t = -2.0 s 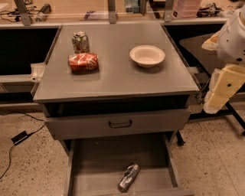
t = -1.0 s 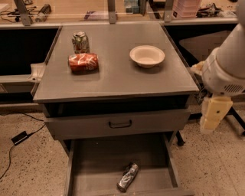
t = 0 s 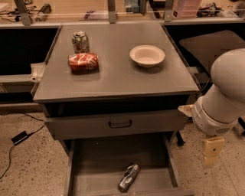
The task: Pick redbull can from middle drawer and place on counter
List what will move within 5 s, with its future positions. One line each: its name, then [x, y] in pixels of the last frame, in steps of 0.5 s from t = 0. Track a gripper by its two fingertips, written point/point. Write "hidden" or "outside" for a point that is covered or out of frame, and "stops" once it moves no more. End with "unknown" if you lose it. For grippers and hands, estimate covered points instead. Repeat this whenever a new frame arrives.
robot gripper with yellow fingers: [178, 108]/[207, 167] [162, 132]/[194, 185] [151, 140]/[183, 190] [142, 141]/[173, 189] [133, 143]/[163, 188] [128, 144]/[160, 184] [123, 156]/[158, 185] [120, 162]/[155, 187] [116, 163]/[150, 186] [122, 169]/[141, 183] [123, 171]/[136, 182]

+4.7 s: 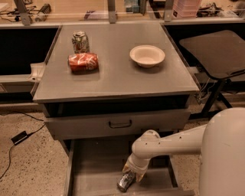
silver redbull can: [128, 177] [128, 178] [129, 175] [137, 168] [152, 155] [156, 143] [159, 131] [162, 120] [166, 112] [169, 104] [165, 86]
robot gripper with yellow fingers: [123, 171]/[138, 181] [123, 171]/[135, 182] [125, 168]/[136, 179] [132, 159]/[143, 172] [149, 145]/[159, 159] [152, 133]/[163, 147] [155, 121]/[166, 136] [159, 110]/[170, 126] [165, 102]/[173, 118] [170, 93]/[177, 111] [167, 76]/[172, 94]

